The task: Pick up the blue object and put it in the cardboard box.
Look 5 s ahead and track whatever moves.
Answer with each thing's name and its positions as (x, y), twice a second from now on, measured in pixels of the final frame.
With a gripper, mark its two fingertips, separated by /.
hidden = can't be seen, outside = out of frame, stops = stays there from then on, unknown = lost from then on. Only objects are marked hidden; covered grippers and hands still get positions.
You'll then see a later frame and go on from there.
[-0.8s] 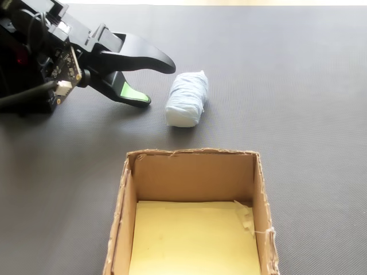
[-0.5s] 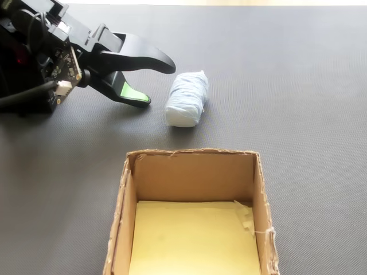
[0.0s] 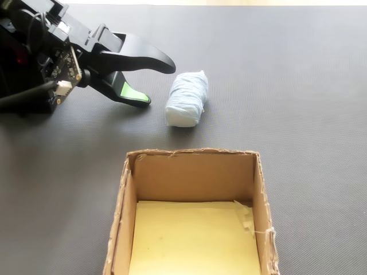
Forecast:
black gripper with green pad: (174, 70)/(150, 102) (174, 70)/(150, 102) (174, 70)/(150, 102) (174, 70)/(150, 102) (174, 70)/(150, 102) (174, 70)/(150, 102) (176, 69)/(149, 99) (178, 68)/(147, 96) (182, 68)/(148, 94) (193, 78)/(160, 98) (204, 87)/(171, 102)

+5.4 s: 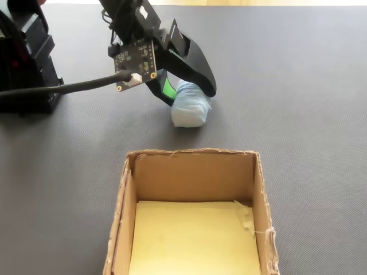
light blue yarn spool: (192, 100) (202, 97) (187, 85) (198, 66) (216, 99) (194, 156) (192, 193) (209, 227) stops
black gripper with green pad: (213, 95)/(179, 105) (219, 87)/(191, 103) (202, 74)/(174, 94) (214, 55)/(184, 79) (235, 89)/(201, 107) (213, 151)/(182, 155) (207, 135)/(183, 148) (215, 76)/(200, 113) (221, 0)/(208, 41) (204, 24)/(188, 61) (188, 47)/(167, 81)

